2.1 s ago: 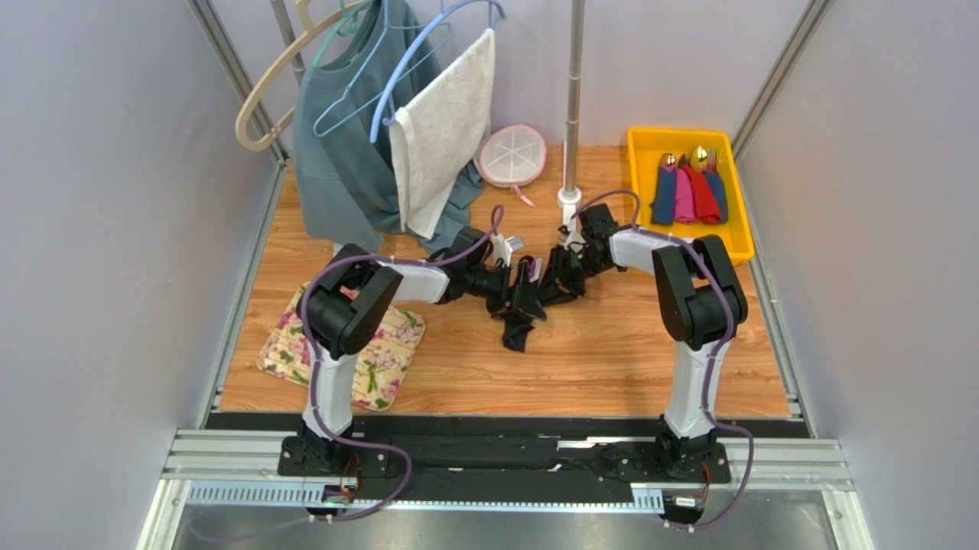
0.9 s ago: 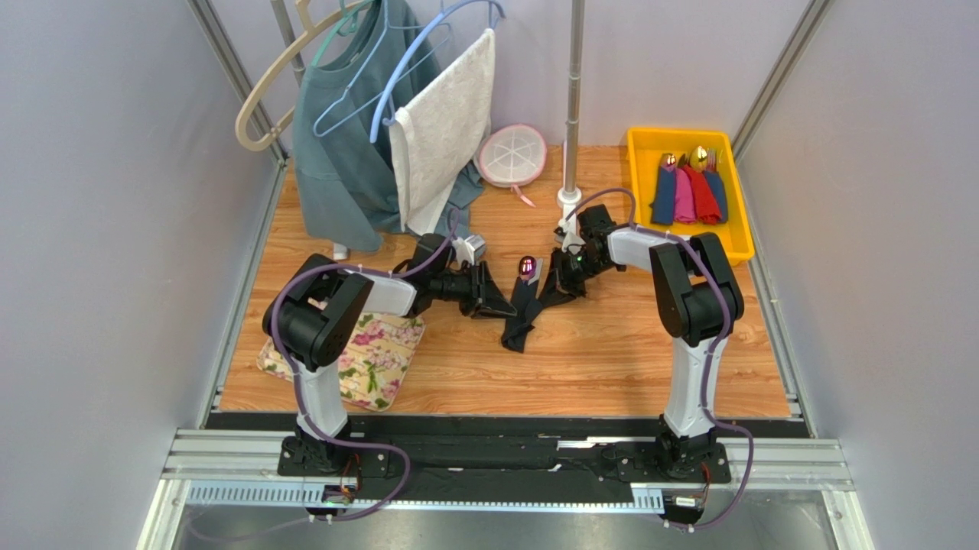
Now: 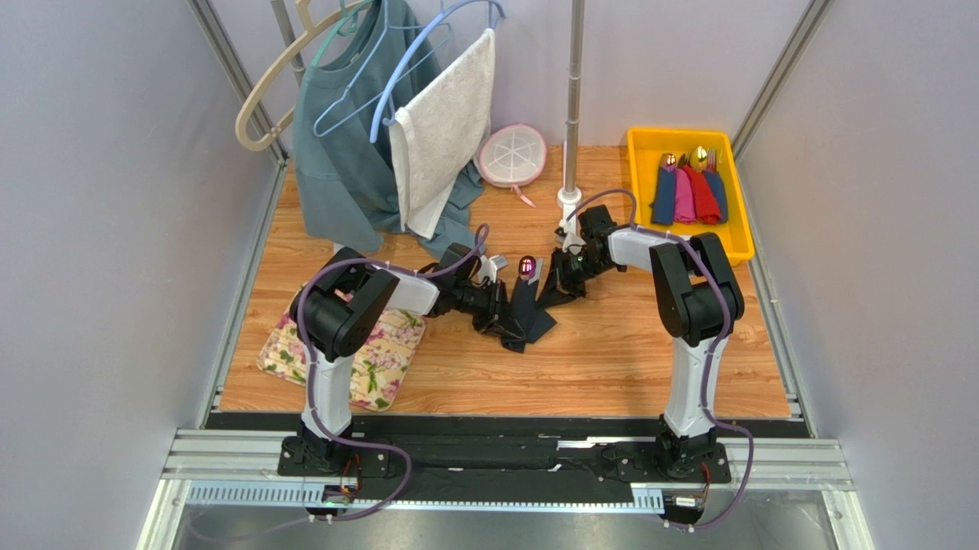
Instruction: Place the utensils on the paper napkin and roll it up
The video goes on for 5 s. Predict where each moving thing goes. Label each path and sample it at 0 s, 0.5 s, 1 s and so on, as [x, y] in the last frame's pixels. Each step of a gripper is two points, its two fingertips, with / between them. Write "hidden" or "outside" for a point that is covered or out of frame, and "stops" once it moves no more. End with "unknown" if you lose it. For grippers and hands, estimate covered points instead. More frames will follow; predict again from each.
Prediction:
robot's right gripper: [537, 306]/[537, 306] [534, 294]/[542, 297] [529, 304]/[530, 305] [536, 320]/[536, 320] [536, 320]/[536, 320] [535, 319]/[536, 320] [523, 286]/[525, 287] [530, 314]/[531, 315] stops

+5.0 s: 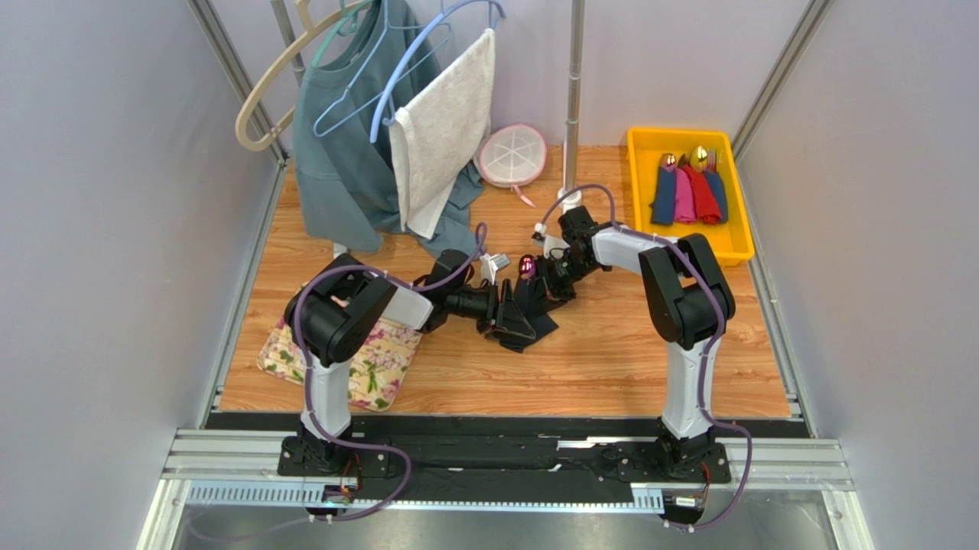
black paper napkin: [526, 316] [526, 316] [526, 316] [526, 316] [526, 316] [526, 316] [525, 317] [523, 315] [522, 308] [525, 299] [525, 280]
shiny purple spoon: [522, 298] [522, 298] [522, 298] [522, 298] [522, 298] [522, 298] [519, 298] [516, 296] [516, 290] [517, 280] [514, 258]
metal knife: [526, 301] [526, 301] [526, 301] [526, 301] [526, 301] [526, 301] [524, 301] [521, 299] [520, 293] [520, 283] [517, 260]
robot's left gripper: [526, 340]/[536, 335] [529, 351]/[537, 344] [532, 316]/[535, 315] [524, 340]/[525, 340] [525, 341]/[526, 340] [527, 341]/[527, 340] [528, 339]/[529, 339] [513, 320]/[526, 315] [469, 280]/[494, 287] [450, 269]/[475, 283] [442, 264]/[463, 282]
robot's right gripper: [530, 316]/[530, 316] [530, 316]/[530, 316] [530, 317]/[530, 317] [529, 312]/[534, 312] [528, 288]/[543, 292] [525, 296]/[538, 299] [529, 297]/[530, 297] [524, 294]/[524, 294] [523, 285]/[523, 285] [521, 277]/[521, 277] [518, 258]/[518, 258]

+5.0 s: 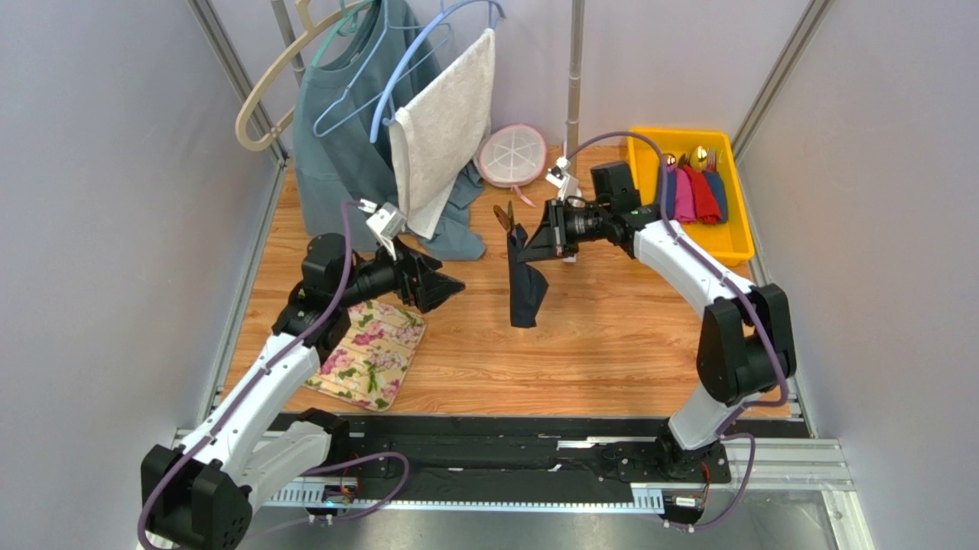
black paper napkin: [525, 280] [520, 274] [508, 294] [507, 311] [508, 316] [508, 316] [509, 315] [506, 311] [499, 301] [498, 290] [495, 286]
shiny purple spoon: [514, 258] [505, 245] [490, 267] [486, 286] [485, 292] [484, 293] [484, 295] [484, 294] [481, 280] [478, 268] [476, 265]
metal knife: [517, 260] [509, 246] [494, 266] [490, 285] [489, 290] [489, 290] [488, 291] [485, 289] [483, 276] [480, 265] [477, 262]
robot's left gripper: [442, 264]/[463, 282] [458, 262]/[469, 290] [477, 271]/[478, 306] [486, 267]/[482, 306] [495, 271]/[489, 304] [502, 275]/[495, 310] [502, 293]/[500, 302] [501, 296]/[501, 296] [496, 272]/[496, 272] [492, 262]/[492, 262] [488, 260]/[488, 260]
robot's right gripper: [518, 258]/[518, 258] [512, 251]/[512, 251] [497, 269]/[497, 269] [497, 292]/[497, 292] [497, 298]/[497, 298] [496, 298]/[496, 298] [495, 296]/[495, 296] [499, 296]/[499, 281] [516, 310]/[524, 270] [520, 292]/[522, 287] [528, 298]/[529, 295]

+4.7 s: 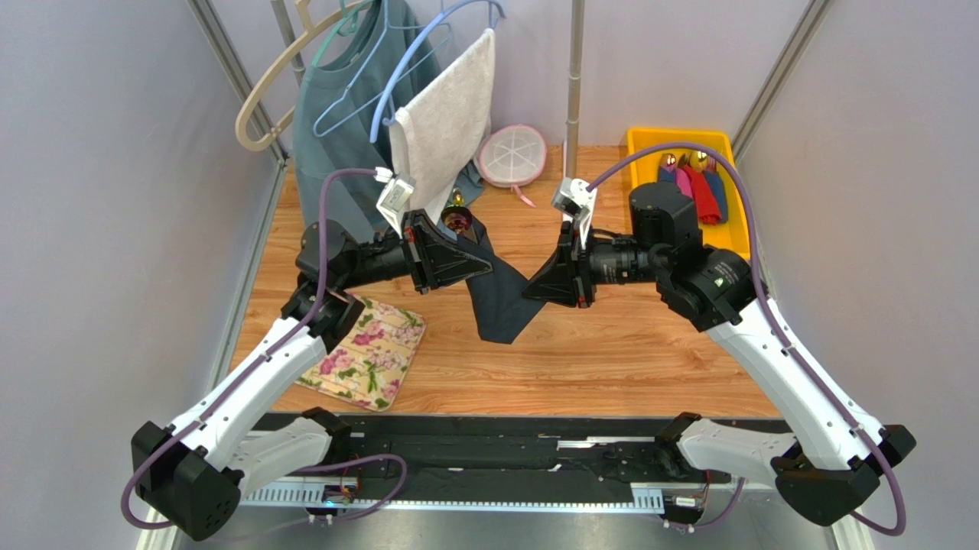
black paper napkin: [497, 287] [494, 286] [490, 286] [489, 290] [494, 281] [501, 276] [501, 273] [494, 267] [494, 266] [496, 262] [497, 257]
shiny purple spoon: [477, 266] [474, 264] [476, 263] [480, 265] [481, 258] [483, 250] [483, 245] [485, 241] [485, 238] [487, 234] [488, 227]
metal knife: [479, 263] [476, 261] [479, 261] [483, 264] [483, 255] [483, 248] [483, 245] [485, 241] [487, 238] [490, 234] [492, 228]
robot's left gripper: [490, 261]/[490, 261] [487, 260]/[487, 260] [491, 263]/[491, 263] [499, 266]/[499, 266] [499, 261]/[499, 261] [497, 249]/[497, 249] [494, 245]/[494, 245] [497, 241]/[497, 241] [500, 237]/[500, 237] [497, 238]/[498, 238] [482, 241]/[488, 247]
robot's right gripper: [522, 292]/[523, 290] [530, 299]/[530, 299] [516, 292]/[516, 292] [492, 307]/[492, 307] [504, 297]/[505, 292] [552, 260]/[569, 245] [512, 277]/[530, 260] [490, 291]/[508, 275] [484, 292]/[488, 286] [484, 291]/[484, 291] [487, 281]/[488, 281]

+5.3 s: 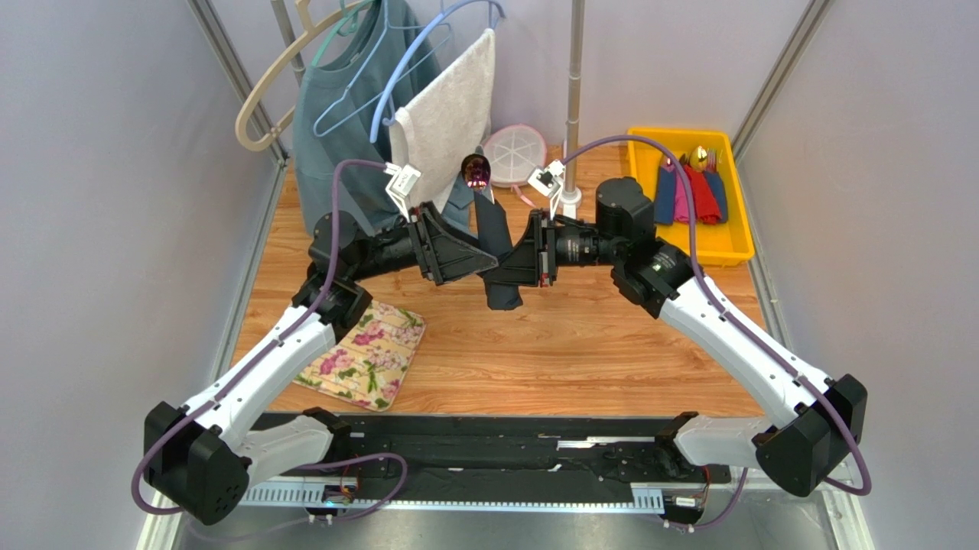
black paper napkin: [497, 254] [497, 246] [497, 246] [496, 245] [491, 244] [491, 252] [493, 254] [491, 251] [486, 237] stops
robot's left gripper: [493, 248]/[496, 257] [497, 248]/[497, 250] [497, 245]/[499, 246] [498, 241]/[499, 241] [493, 243]/[493, 243] [496, 252]/[496, 252] [496, 255]/[496, 255] [495, 256]/[495, 256] [489, 238]/[489, 238] stops
robot's right gripper: [485, 276]/[485, 275] [483, 271]/[484, 271] [484, 272]/[485, 272] [483, 270]/[483, 270] [492, 264]/[497, 255] [493, 237]/[495, 234] [493, 228]/[496, 224] [493, 223]/[499, 216] [501, 272]/[506, 264] [494, 274]/[496, 271] [491, 287]/[491, 287]

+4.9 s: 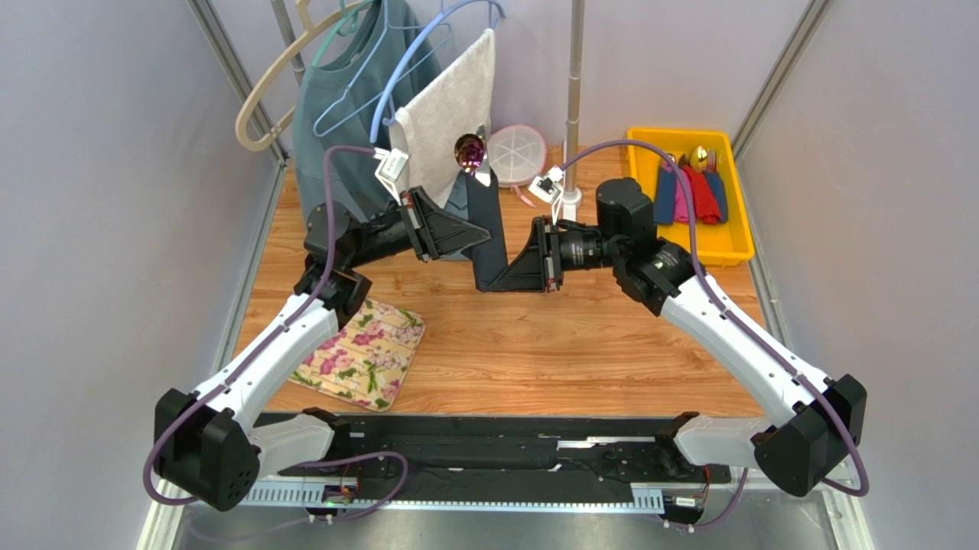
black paper napkin: [485, 232] [485, 232] [485, 230] [485, 228] [495, 225] [556, 215] [660, 208] [671, 192] [664, 191] [656, 190] [655, 192]
shiny purple spoon: [479, 205] [479, 205] [478, 202] [477, 200] [488, 197] [551, 189] [657, 185] [670, 170] [662, 172] [653, 170] [650, 174]
metal knife: [486, 205] [486, 205] [486, 202] [485, 200] [495, 198] [559, 192] [664, 188] [675, 173] [667, 175] [657, 174] [656, 176]
robot's left gripper: [488, 230]/[488, 230] [488, 230]/[488, 230] [487, 229]/[487, 229] [487, 226]/[487, 226] [488, 227]/[488, 227] [487, 231]/[491, 237] [485, 253]/[489, 263] [486, 260]/[489, 269] stops
robot's right gripper: [491, 287]/[491, 287] [498, 265]/[503, 260] [486, 218]/[490, 218] [477, 212]/[480, 213] [481, 212]/[481, 212] [543, 201]/[543, 201] [665, 198]/[665, 198] [675, 176]/[675, 176] [660, 180]/[660, 180] [653, 177]/[653, 177] [651, 184]/[651, 184]

